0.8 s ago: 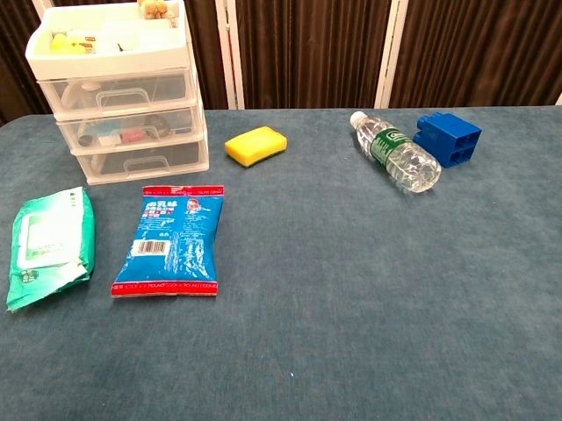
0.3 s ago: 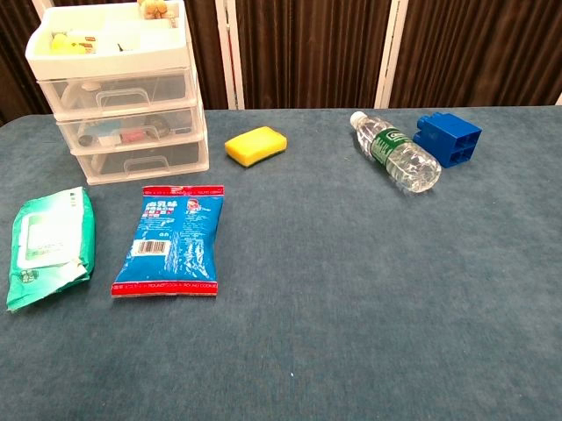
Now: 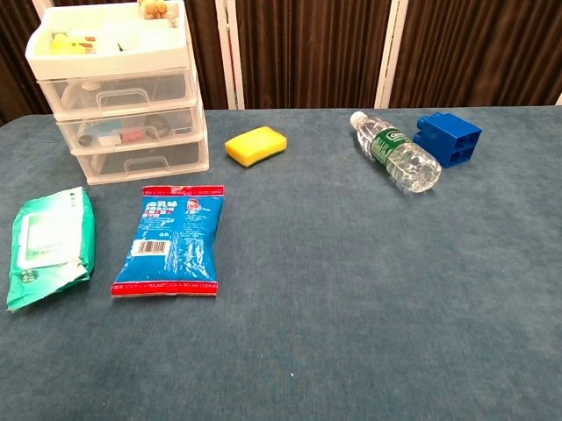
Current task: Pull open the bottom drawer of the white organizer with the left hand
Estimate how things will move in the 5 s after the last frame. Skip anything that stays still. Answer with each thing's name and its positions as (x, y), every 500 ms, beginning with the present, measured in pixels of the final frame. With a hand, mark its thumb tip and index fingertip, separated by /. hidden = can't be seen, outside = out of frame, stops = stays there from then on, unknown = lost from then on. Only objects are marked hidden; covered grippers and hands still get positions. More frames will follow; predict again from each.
left robot hand: outside (8, 142)/(0, 167) (73, 134)/(66, 158) (95, 131)/(96, 152) (112, 139)/(121, 158) (133, 139)/(145, 155) (153, 140)/(162, 152) (162, 140)/(169, 151) (163, 150)/(164, 161) (155, 129)/(144, 146) (143, 106)/(122, 128)

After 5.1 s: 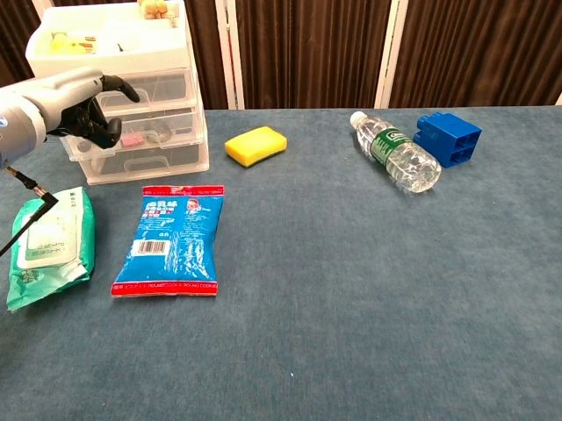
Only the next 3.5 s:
clear drawer with pink and blue items: (133, 125) (133, 125) (133, 132) (132, 139) (131, 146) (126, 156) stops
left robot hand: (138, 100)/(116, 122) (110, 117)/(94, 133) (110, 141)/(94, 147) (111, 148)/(94, 139) (112, 155)/(94, 142) (94, 168)/(80, 153) (96, 118)/(79, 200) outside

